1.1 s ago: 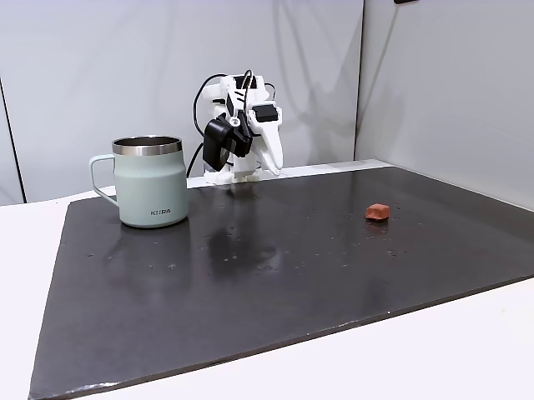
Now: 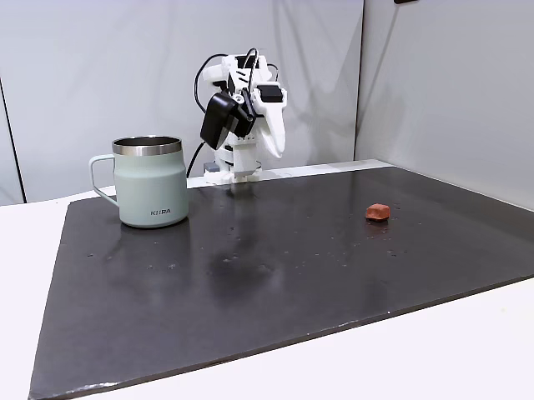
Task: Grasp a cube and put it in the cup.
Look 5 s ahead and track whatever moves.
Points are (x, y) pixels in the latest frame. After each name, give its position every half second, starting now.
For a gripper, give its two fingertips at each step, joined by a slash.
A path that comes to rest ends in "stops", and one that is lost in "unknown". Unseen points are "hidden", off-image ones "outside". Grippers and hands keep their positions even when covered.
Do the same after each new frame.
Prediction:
small red cube: (377, 212) (377, 212) (377, 212) (377, 212) (377, 212) (377, 212) (376, 212) (374, 209) (371, 187) (353, 117) (301, 99)
gripper: (276, 158)/(276, 158) (324, 139)/(324, 139) (374, 164)/(374, 164) (387, 182)/(387, 182) (379, 192)/(401, 194) (376, 205)/(399, 209) (377, 215)/(399, 221) (374, 215)/(384, 218) (379, 196)/(388, 197) (359, 125)/(366, 122) (311, 109)/(314, 104)

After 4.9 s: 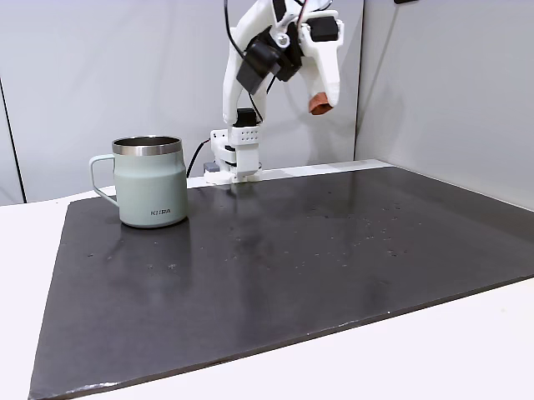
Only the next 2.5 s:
small red cube: (320, 103) (224, 80) (173, 86) (148, 97) hidden hidden
gripper: (329, 114)/(332, 110) (231, 92)/(230, 87) (170, 91)/(168, 87) (142, 116)/(139, 115) (143, 127)/(136, 125) (144, 129)/(133, 128)

